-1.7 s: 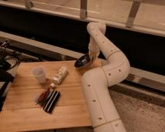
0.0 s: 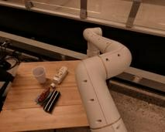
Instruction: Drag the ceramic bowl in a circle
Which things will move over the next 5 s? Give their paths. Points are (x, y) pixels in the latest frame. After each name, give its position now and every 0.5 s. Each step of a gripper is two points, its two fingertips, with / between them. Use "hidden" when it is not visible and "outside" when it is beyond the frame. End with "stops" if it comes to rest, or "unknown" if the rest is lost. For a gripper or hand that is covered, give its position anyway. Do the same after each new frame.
dark ceramic bowl: hidden hidden hidden hidden hidden hidden hidden (74, 75) (72, 78) (70, 80) (72, 78)
robot's right gripper: (93, 68)/(96, 69) (89, 69)/(91, 70) (90, 70)/(92, 71) (96, 73)/(98, 74) (102, 76)/(104, 78) (95, 76)/(97, 77) (85, 74)/(88, 75) (84, 78)/(87, 79) (81, 79)/(84, 80) (80, 80)/(83, 81) (82, 77)/(85, 78)

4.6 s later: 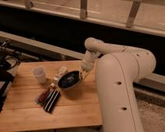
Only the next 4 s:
dark ceramic bowl: (70, 81) (72, 77) (74, 74) (77, 71) (76, 71) (79, 70) (86, 69) (87, 70) (80, 71)
robot's right gripper: (80, 81)/(83, 82) (83, 74)/(86, 75) (88, 71)/(90, 72) (85, 72)/(88, 73) (85, 73)/(87, 74) (87, 71)/(90, 72) (95, 70)/(97, 72) (96, 73)/(98, 75) (87, 73)/(89, 75)

